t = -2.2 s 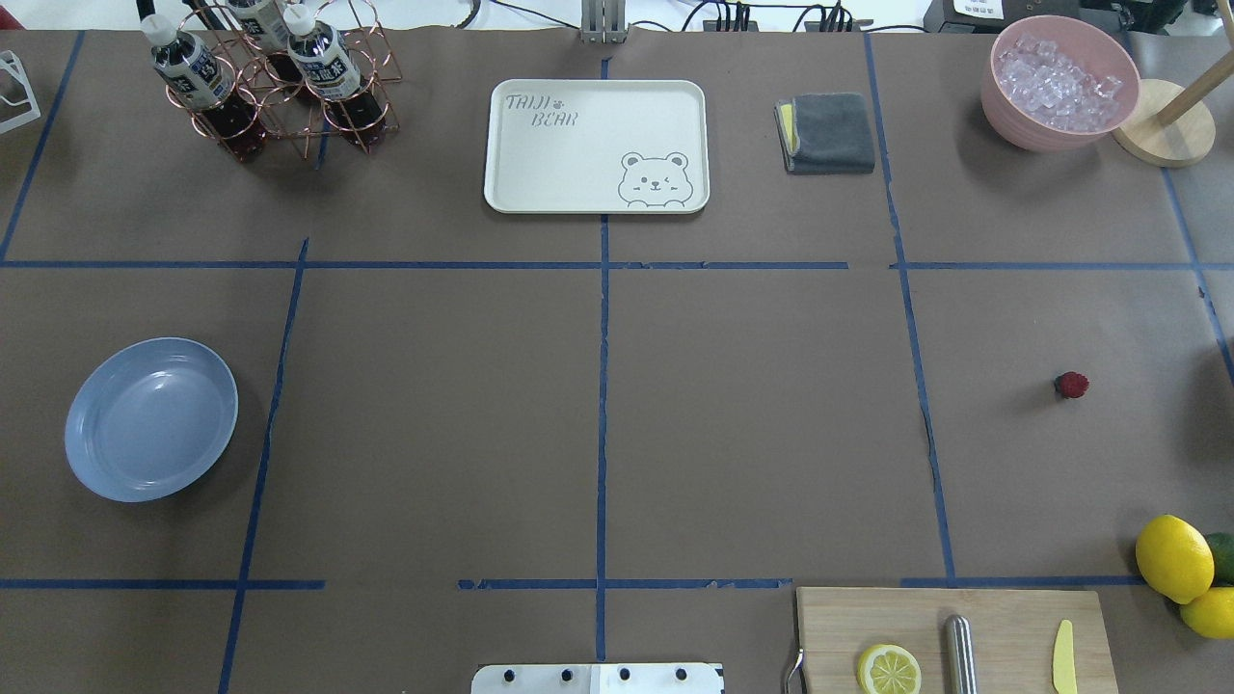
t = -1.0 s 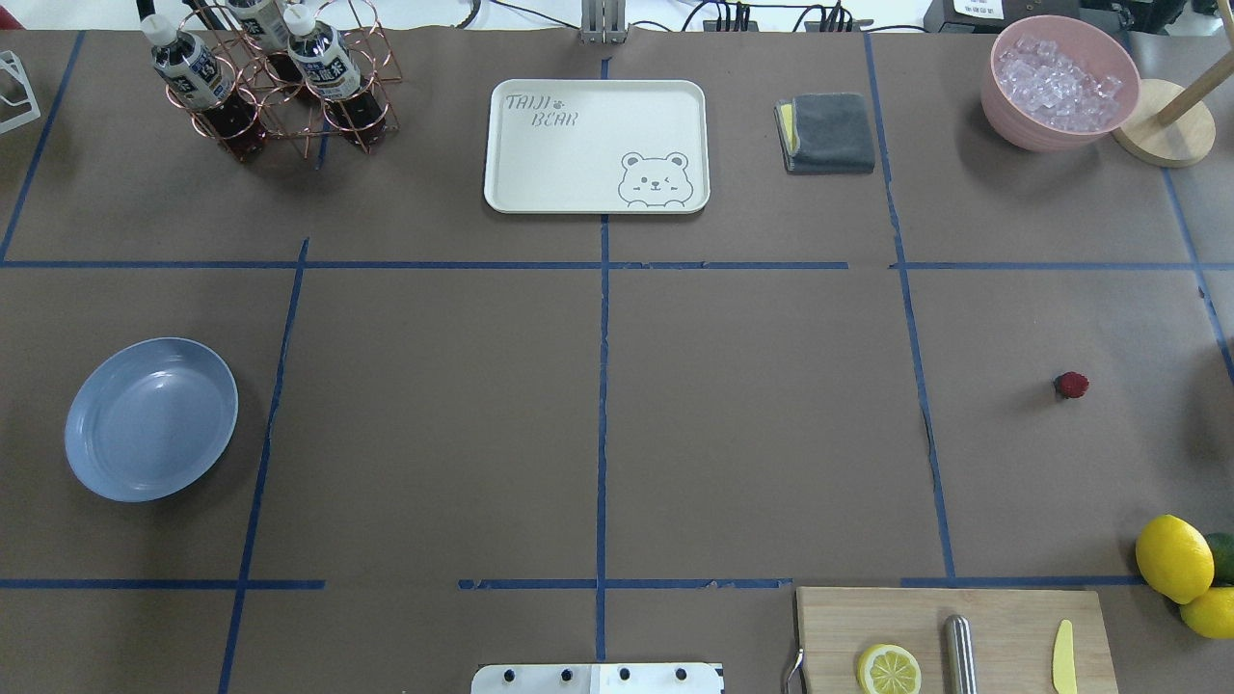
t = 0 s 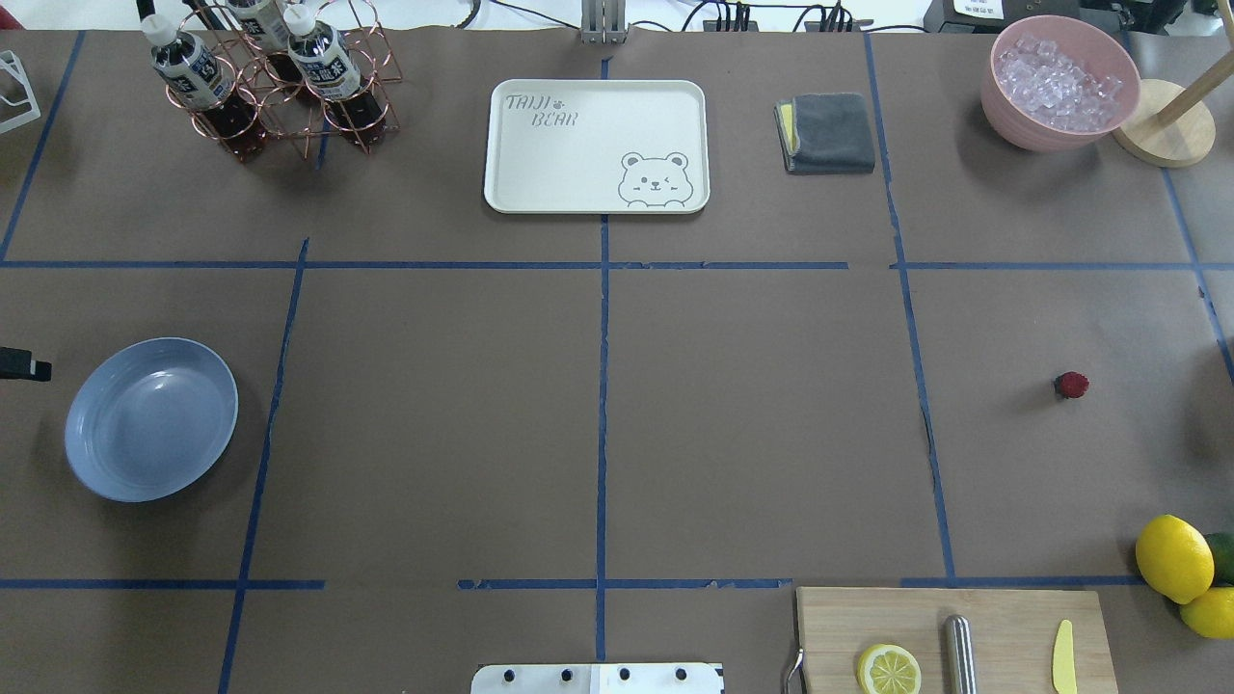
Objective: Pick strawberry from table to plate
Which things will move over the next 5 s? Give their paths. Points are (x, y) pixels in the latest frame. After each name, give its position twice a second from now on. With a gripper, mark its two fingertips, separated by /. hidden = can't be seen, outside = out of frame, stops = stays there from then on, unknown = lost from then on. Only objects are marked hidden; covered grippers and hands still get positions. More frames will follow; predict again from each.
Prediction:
blue plate: (152, 418) (152, 418) (152, 419) (151, 420) (150, 413) (251, 295) (395, 302) (548, 348) (592, 375) (598, 395) (598, 395)
robot's left gripper: outside/(46, 372) (50, 406)/(110, 400) (75, 414)/(112, 412) (79, 418)/(88, 417) (72, 412)/(76, 411) (163, 295)/(167, 294) (339, 283)/(343, 281) (487, 367)/(491, 365) (521, 421)/(527, 418) (483, 405)/(541, 372) (422, 334)/(492, 302)
robot's right gripper: outside outside outside outside outside outside (1174, 243)/outside (1128, 262)/(1199, 267) (1124, 265)/(1195, 271) (1109, 292)/(1182, 295) (1080, 334)/(1153, 331)

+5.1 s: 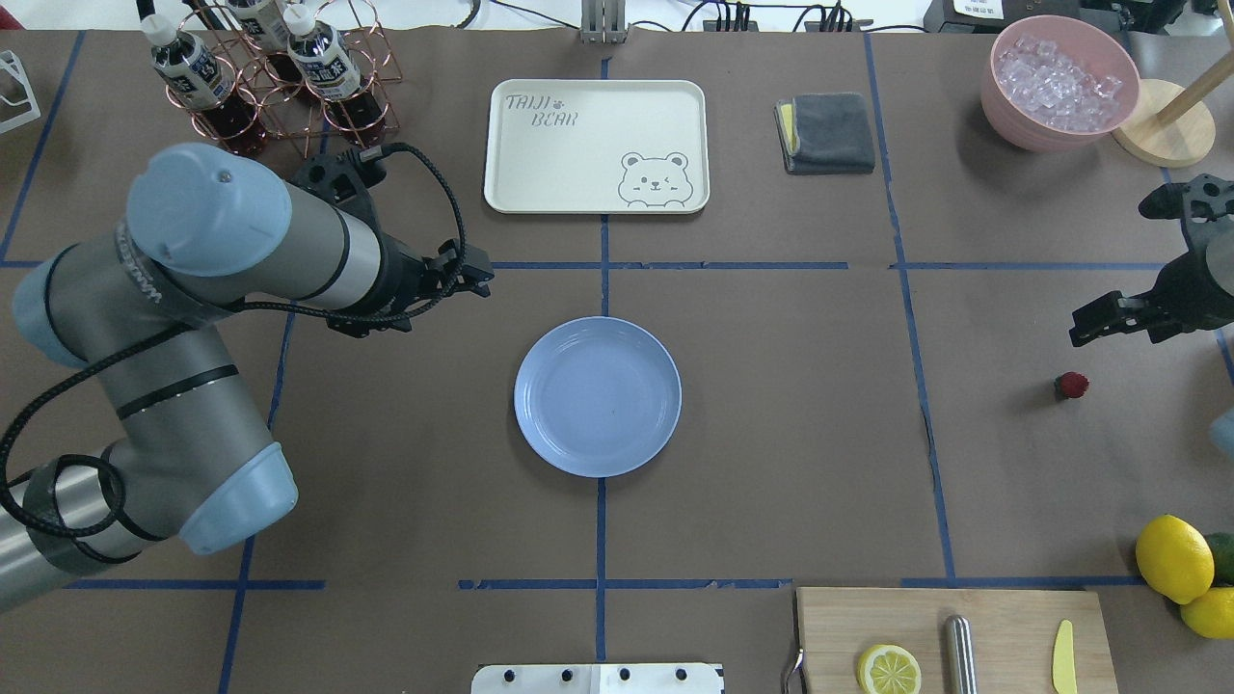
red strawberry: (1072, 386) (1072, 386) (1072, 386) (1072, 386) (1064, 386) (1048, 368) (985, 325) (849, 310) (741, 334) (648, 361) (610, 376)
robot's left gripper: (412, 321)/(483, 290) (380, 279)/(453, 248) (379, 277)/(451, 245) (378, 277)/(450, 245) (378, 275)/(450, 244) (375, 270)/(447, 239) (306, 219)/(384, 200) (172, 186)/(255, 191) (24, 168)/(111, 190) outside/(21, 185) outside
robot's right gripper: (1075, 339)/(1148, 335) (1054, 365)/(1126, 358) (1034, 377)/(1103, 375) (1036, 381)/(1102, 379) (1047, 383)/(1081, 382) (1050, 368)/(1070, 368) (982, 315)/(1003, 315) (840, 300)/(861, 300) (709, 330)/(731, 330) (624, 356)/(645, 356) (594, 381)/(615, 380)

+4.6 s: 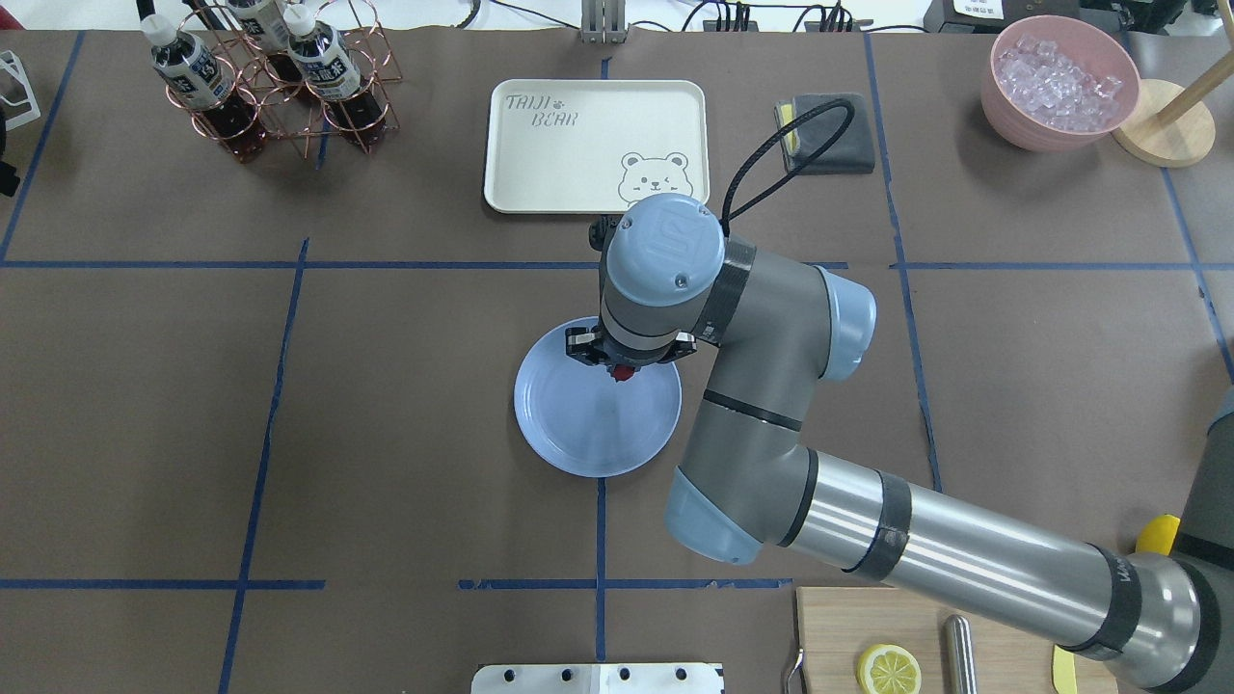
red strawberry: (621, 368) (606, 379) stops
robot's left gripper: outside/(9, 186) outside outside outside outside/(9, 211) outside outside outside outside stops
robot's right gripper: (611, 365)/(632, 364) (592, 382)/(613, 381) (581, 379)/(608, 378) (555, 370)/(626, 369) (659, 312)/(741, 308) (908, 261)/(991, 244) (1181, 244)/outside outside outside outside outside

